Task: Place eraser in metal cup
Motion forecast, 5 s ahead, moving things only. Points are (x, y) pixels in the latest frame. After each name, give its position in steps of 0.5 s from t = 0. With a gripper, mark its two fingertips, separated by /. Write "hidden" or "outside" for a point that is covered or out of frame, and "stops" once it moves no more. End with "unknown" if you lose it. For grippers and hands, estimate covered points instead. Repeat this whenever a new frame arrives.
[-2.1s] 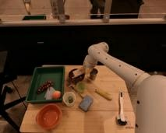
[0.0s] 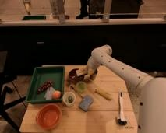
white and black eraser: (81, 73) (79, 75) (79, 74) (82, 71) (84, 71) (86, 70) (87, 71) (88, 70) (90, 70) (91, 70) (91, 70)
robot's right gripper: (88, 69)/(88, 69) (85, 71)/(85, 70) (85, 71)/(85, 70) (88, 68)/(88, 67) (90, 66)/(90, 65) (93, 67)/(93, 66) (94, 69)/(94, 68) (94, 69)/(95, 68) (97, 68)/(97, 67) (98, 68)/(98, 68) (98, 69)/(98, 68)

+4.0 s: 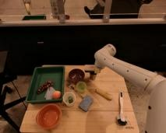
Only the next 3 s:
robot's right gripper: (97, 68)/(97, 67) (98, 68)/(98, 68) (98, 69)/(98, 68) (98, 69)/(99, 68) (98, 73)/(100, 67) (97, 77)/(102, 64) (96, 77)/(102, 64)

